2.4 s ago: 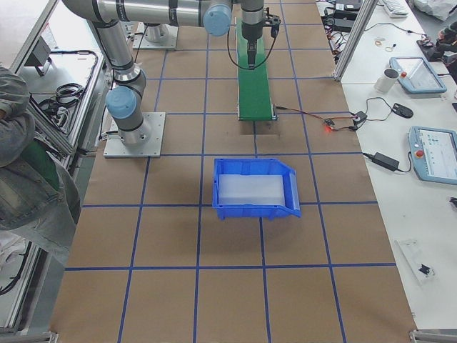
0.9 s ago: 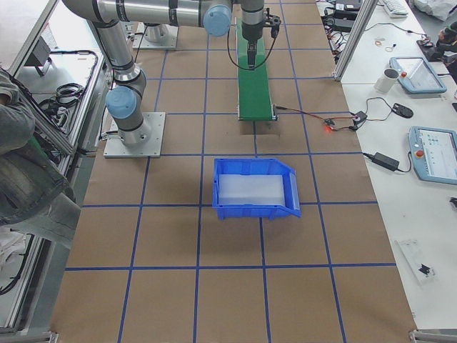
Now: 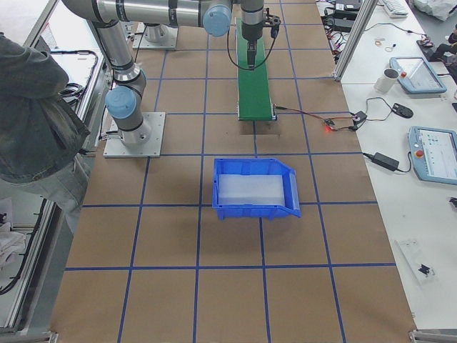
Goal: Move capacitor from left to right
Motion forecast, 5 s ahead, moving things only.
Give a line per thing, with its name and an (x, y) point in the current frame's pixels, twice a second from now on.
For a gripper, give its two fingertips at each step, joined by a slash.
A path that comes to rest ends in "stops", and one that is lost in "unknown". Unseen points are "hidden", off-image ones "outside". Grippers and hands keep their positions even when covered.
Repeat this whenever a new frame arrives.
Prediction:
robot's left gripper: outside outside outside (247, 6)/(249, 9) (256, 19)/(258, 21) (256, 25)/(258, 27) (251, 28)/(253, 31) (246, 25)/(248, 29) (253, 2)/(259, 11) outside/(261, 1) outside

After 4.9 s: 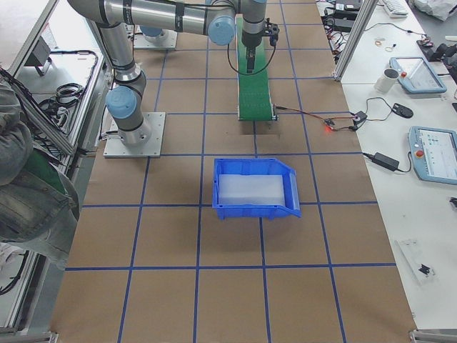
robot's right gripper: (249, 57)/(249, 73) (249, 60)/(250, 76) (253, 66)/(254, 82) (254, 70)/(255, 86) (256, 75)/(257, 90) (259, 78)/(258, 93) (256, 77)/(256, 90) (252, 73)/(253, 87) (250, 73)/(251, 86) stops

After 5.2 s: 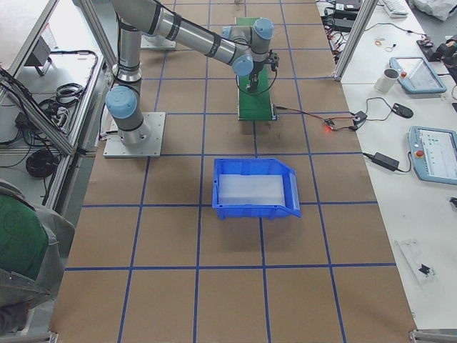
small dark cylindrical capacitor: (251, 86) (254, 87) (256, 88) (258, 99) (260, 121) (258, 143) (257, 164) (255, 177) (253, 181) (251, 185) (252, 187)
robot's right gripper: (250, 79)/(251, 91) (252, 86)/(252, 92) (257, 87)/(257, 92) (261, 91)/(261, 96) (263, 121)/(262, 126) (259, 143)/(258, 149) (259, 169)/(259, 176) (256, 179)/(256, 186) (254, 184)/(253, 191) stops

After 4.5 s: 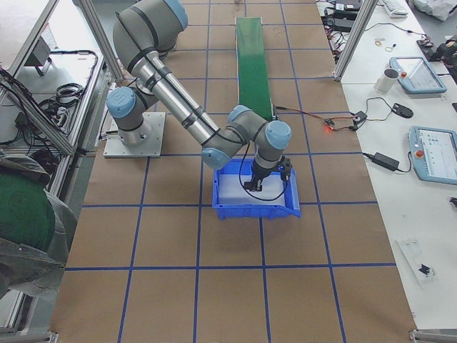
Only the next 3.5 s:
robot's right gripper: (253, 185)/(252, 192) (254, 182)/(253, 194) (260, 170)/(259, 186) (269, 134)/(266, 153) (267, 90)/(263, 107) (264, 66)/(260, 81) (259, 50)/(255, 65) (258, 49)/(254, 64)

